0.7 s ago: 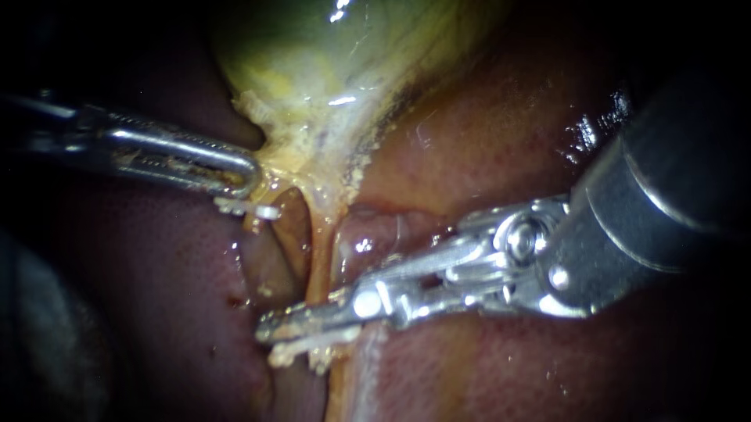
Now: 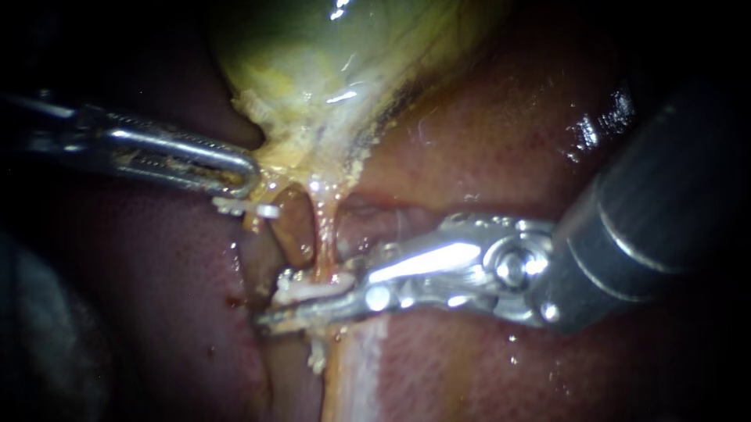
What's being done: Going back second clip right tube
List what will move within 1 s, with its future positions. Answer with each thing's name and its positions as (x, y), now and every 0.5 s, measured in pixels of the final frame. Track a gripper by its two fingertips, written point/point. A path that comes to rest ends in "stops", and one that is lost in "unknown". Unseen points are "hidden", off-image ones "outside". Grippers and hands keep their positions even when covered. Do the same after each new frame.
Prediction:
white surgical clip: (313, 286) (328, 274) (333, 298)
white surgical clip: (311, 321) (336, 326) (332, 319)
thin orange tissue tube: (329, 295) (350, 295) (336, 298)
right gripper: (258, 322)/(278, 284) (329, 302)/(339, 238) (424, 297)/(424, 216)

